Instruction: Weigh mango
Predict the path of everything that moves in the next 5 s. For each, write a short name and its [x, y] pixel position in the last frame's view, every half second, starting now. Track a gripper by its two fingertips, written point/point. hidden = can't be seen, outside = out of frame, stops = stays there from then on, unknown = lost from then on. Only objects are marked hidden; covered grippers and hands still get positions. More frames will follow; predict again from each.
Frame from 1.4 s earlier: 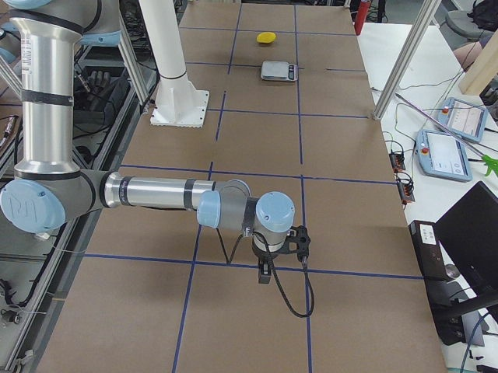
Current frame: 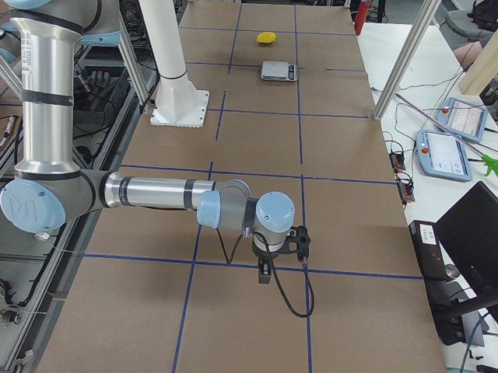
yellow mango: [266, 37] [266, 37] [266, 37] [268, 39] [272, 41] [277, 44] [279, 49] [279, 56] [279, 64] stops
right gripper: outside [279, 8]/[279, 5] [275, 24]/[275, 21] [274, 37]/[274, 33] [276, 41]/[276, 37] [279, 46]/[279, 42] [281, 49]/[282, 45] [284, 50]/[284, 45] [287, 50]/[287, 46] outside outside

